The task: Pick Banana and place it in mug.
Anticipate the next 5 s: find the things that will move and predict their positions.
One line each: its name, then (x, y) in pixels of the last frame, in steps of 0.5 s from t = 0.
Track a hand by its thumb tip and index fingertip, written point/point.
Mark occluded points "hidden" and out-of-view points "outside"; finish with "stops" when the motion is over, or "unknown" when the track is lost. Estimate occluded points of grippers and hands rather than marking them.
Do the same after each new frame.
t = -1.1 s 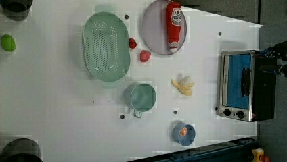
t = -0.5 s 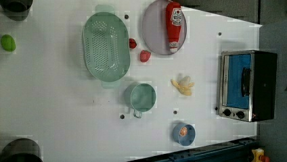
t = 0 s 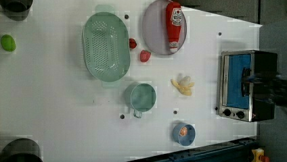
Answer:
peeled yellow toy banana: (183, 86) (183, 86) (182, 86) (181, 86) (181, 86) (180, 85) (198, 85) (228, 84) (222, 86) (177, 94) (150, 100)
black robot hand: (257, 96)/(243, 80) (220, 94)/(206, 84) (201, 92)/(186, 85) (188, 90)/(174, 84) (185, 88)/(173, 83) (185, 86)/(175, 82) (204, 86)/(194, 81) (235, 83)/(224, 78) (228, 86)/(216, 80) (183, 94)/(171, 89) (157, 101)/(145, 94)

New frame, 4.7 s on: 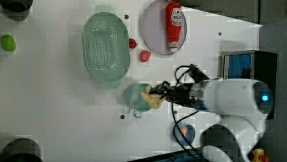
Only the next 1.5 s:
peeled yellow toy banana: (153, 98) (147, 102) (141, 99) (141, 98)
black robot hand: (161, 97)/(149, 93) (154, 104)/(142, 95) (155, 103)/(144, 89) (195, 97)/(179, 81)

